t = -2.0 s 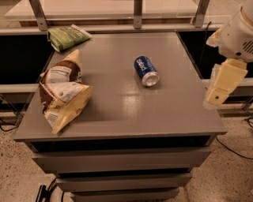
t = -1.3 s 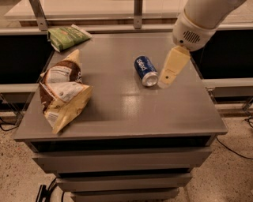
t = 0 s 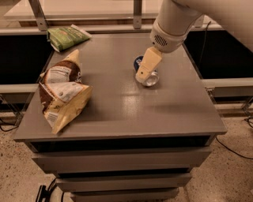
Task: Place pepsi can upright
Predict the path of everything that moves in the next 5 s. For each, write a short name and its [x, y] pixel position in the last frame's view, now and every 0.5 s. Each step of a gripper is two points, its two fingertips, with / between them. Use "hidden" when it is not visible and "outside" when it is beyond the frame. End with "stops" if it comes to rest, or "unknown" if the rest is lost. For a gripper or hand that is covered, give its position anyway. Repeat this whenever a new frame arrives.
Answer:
robot gripper with yellow fingers: [140, 80]/[161, 36] [131, 79]/[163, 41] [124, 75]/[169, 47] [124, 75]/[170, 48] [124, 75]/[171, 49] [124, 74]/[173, 51] [125, 74]/[173, 54] [125, 75]/[173, 56] [125, 75]/[173, 58] [125, 78]/[173, 61] [124, 79]/[172, 62]

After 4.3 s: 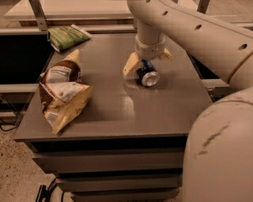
blue pepsi can: [146, 71] [146, 71] [146, 71] [146, 71] [146, 71] [146, 71] [149, 70] [154, 66] [157, 60] stops
robot gripper with yellow fingers: [125, 77]/[173, 60] [124, 79]/[172, 62] [123, 80]/[170, 63] [124, 80]/[167, 65] [125, 80]/[160, 71] [131, 77]/[157, 68] [139, 75]/[159, 67] [141, 69]/[163, 60] [142, 63]/[164, 54] stops

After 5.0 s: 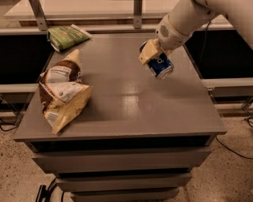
blue pepsi can: [157, 60] [155, 59] [155, 59] [155, 60] [153, 61] [152, 62] [149, 64] [148, 66] [148, 68] [150, 71] [157, 75]
robot gripper with yellow fingers: [142, 63]/[162, 54] [141, 61]/[157, 52] [142, 60]/[154, 50] [142, 61]/[151, 49] [141, 62]/[148, 50] [140, 64]/[146, 50] [138, 65]/[143, 52] [137, 67]/[143, 53] [136, 70]/[144, 54] [138, 76]/[147, 53] [145, 86]/[154, 50]

